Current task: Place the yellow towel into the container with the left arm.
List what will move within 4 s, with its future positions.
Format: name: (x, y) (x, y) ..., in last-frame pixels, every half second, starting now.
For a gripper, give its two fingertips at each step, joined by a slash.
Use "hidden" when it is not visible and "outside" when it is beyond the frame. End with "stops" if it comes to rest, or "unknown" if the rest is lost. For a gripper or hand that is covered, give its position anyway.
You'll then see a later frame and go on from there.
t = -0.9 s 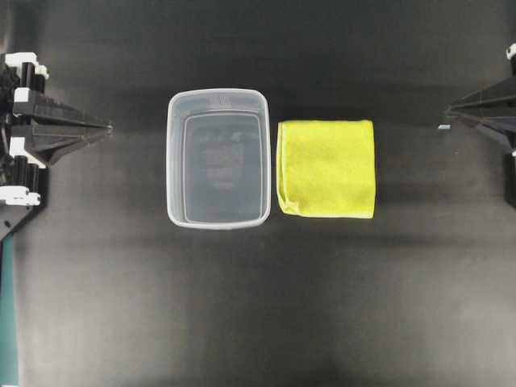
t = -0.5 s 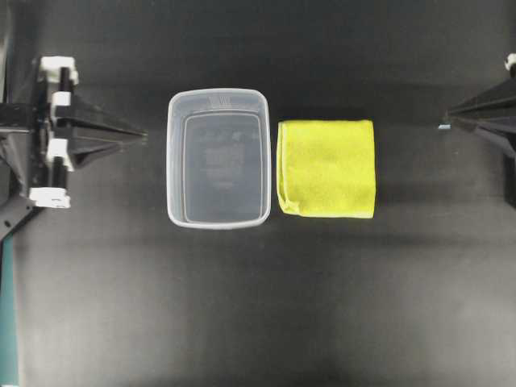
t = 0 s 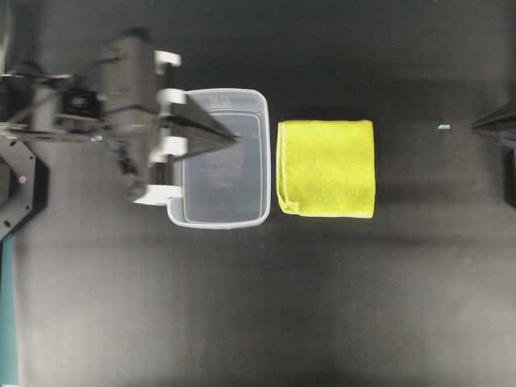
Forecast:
yellow towel: (327, 168) (327, 168) (327, 168) (327, 168) (298, 166) (262, 162) (232, 160) (227, 168) (222, 175)
robot's left gripper: (233, 133)/(233, 140) (307, 114)/(310, 143) (343, 117)/(345, 173) (329, 141)/(326, 190) (330, 166)/(329, 175) (335, 134)/(335, 143) (225, 140)/(225, 149) (223, 141)/(222, 150) (217, 131)/(215, 172)
robot's right gripper: (478, 129)/(477, 117) (505, 149)/(496, 84) outside outside outside outside outside outside outside

